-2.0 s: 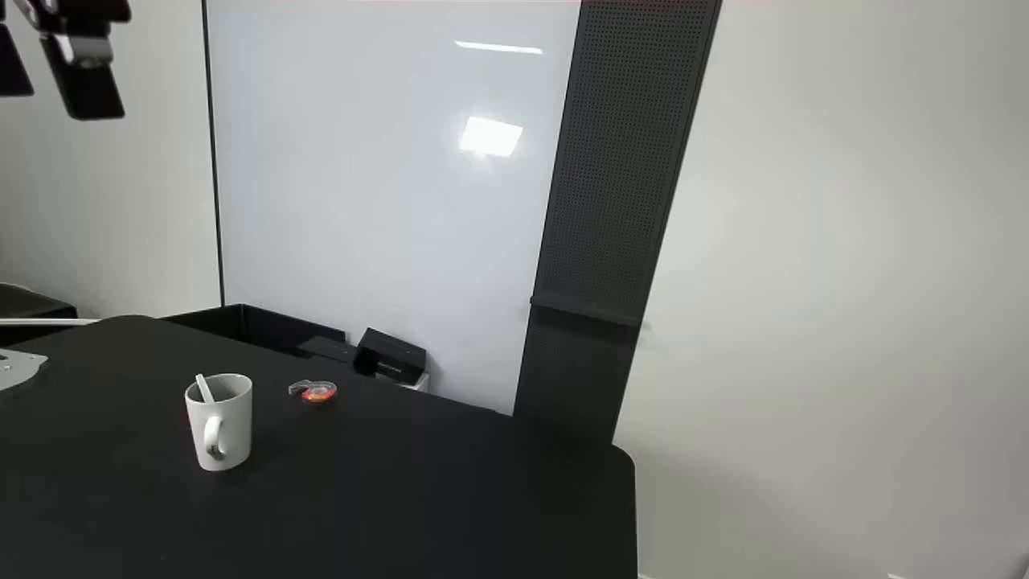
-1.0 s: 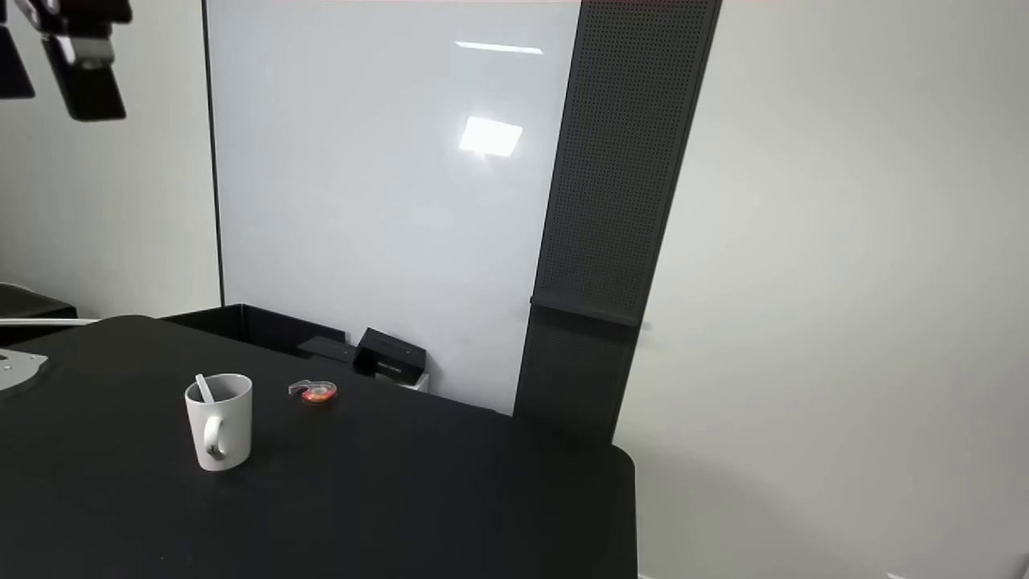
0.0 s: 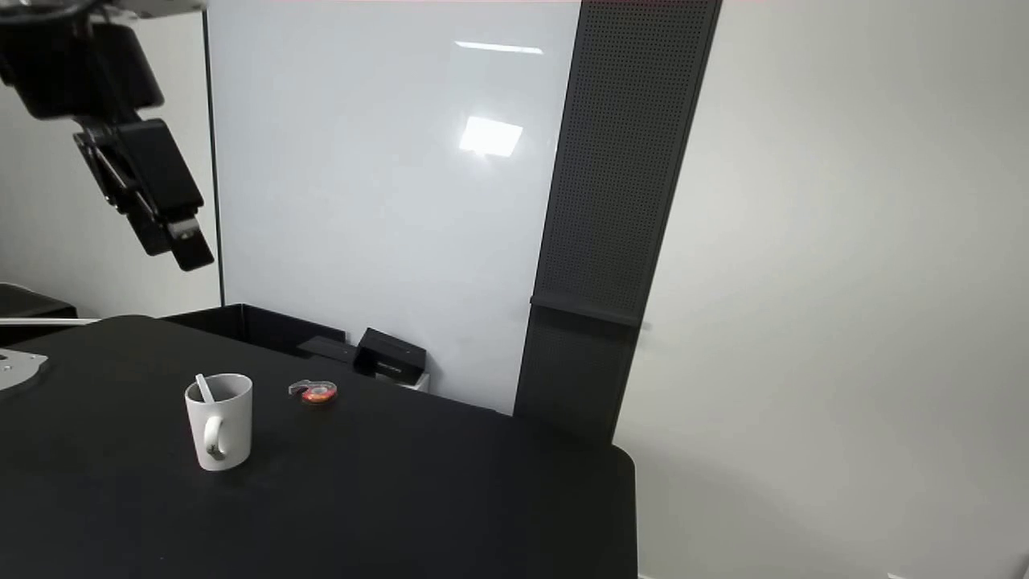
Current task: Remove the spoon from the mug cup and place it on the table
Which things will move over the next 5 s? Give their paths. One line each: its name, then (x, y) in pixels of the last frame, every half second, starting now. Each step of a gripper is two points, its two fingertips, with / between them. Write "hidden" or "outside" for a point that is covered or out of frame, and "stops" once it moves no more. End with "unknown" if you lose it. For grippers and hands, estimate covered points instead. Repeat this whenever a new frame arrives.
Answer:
gripper: (200, 262)/(166, 249) (203, 305)/(193, 277) (190, 315)/(184, 287) (179, 320)/(174, 293) (182, 319)/(177, 292) (189, 313)/(183, 287) (223, 292)/(213, 270) (214, 295)/(203, 276) (211, 317)/(202, 302) (211, 338)/(203, 323) (199, 358)/(193, 341)

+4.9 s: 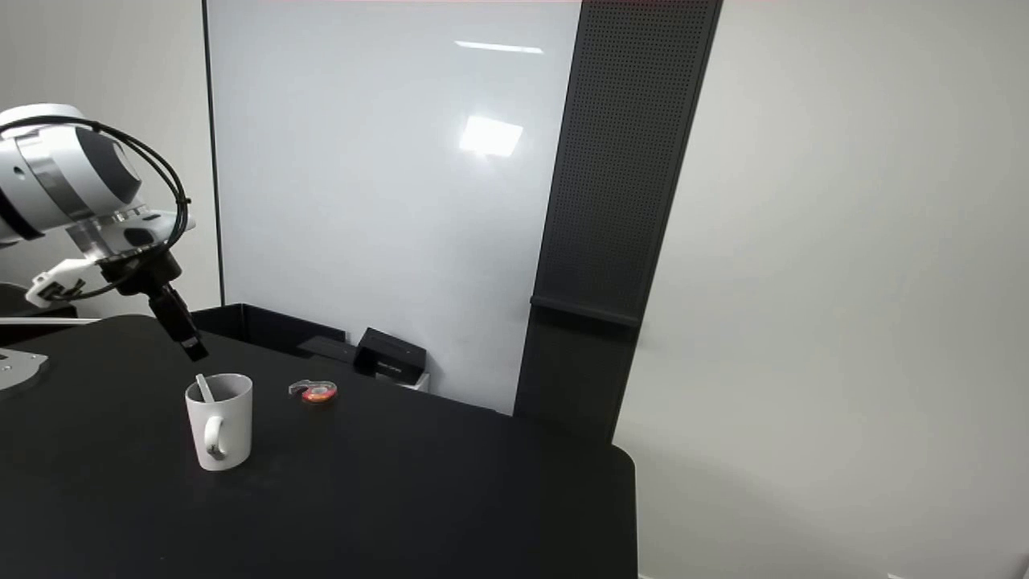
white plastic spoon: (215, 421) (215, 421) (215, 421) (216, 421) (217, 421) (216, 420) (215, 415) (221, 400) (243, 366) (265, 331) (295, 341)
gripper: (201, 356)/(194, 339) (192, 366)/(186, 348) (201, 372)/(193, 352) (203, 379)/(194, 360) (204, 375)/(195, 356) (206, 375)/(201, 364) (209, 371)/(209, 370) (218, 352)/(218, 351) (225, 305)/(224, 304) (250, 257)/(249, 257) (303, 282)/(303, 281)

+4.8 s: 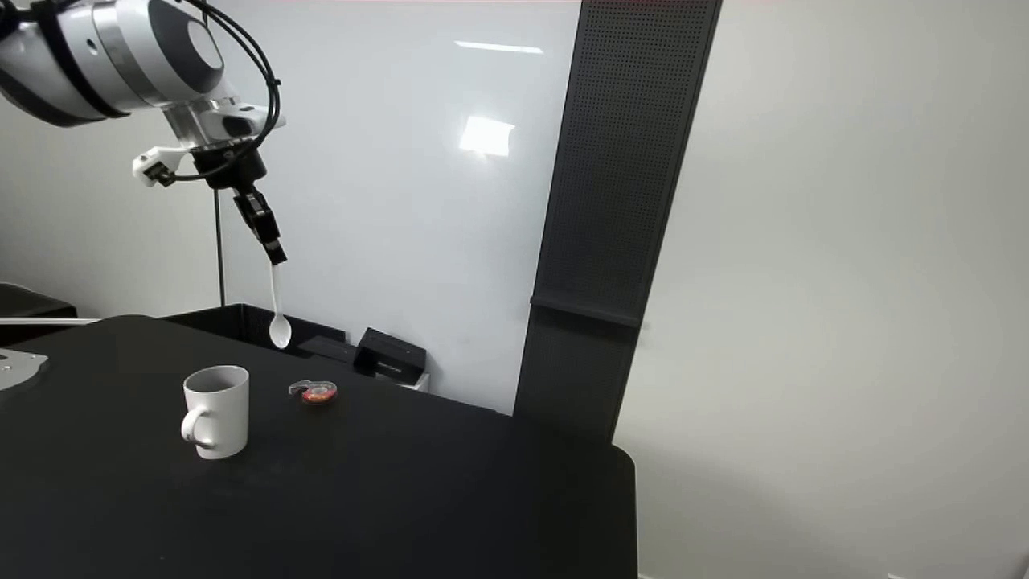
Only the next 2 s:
white plastic spoon: (278, 310) (321, 388) (321, 500) (308, 546) (316, 554)
gripper: (279, 260)/(279, 260) (332, 331)/(332, 330) (343, 435)/(343, 434) (331, 492)/(331, 492) (346, 454)/(345, 443)

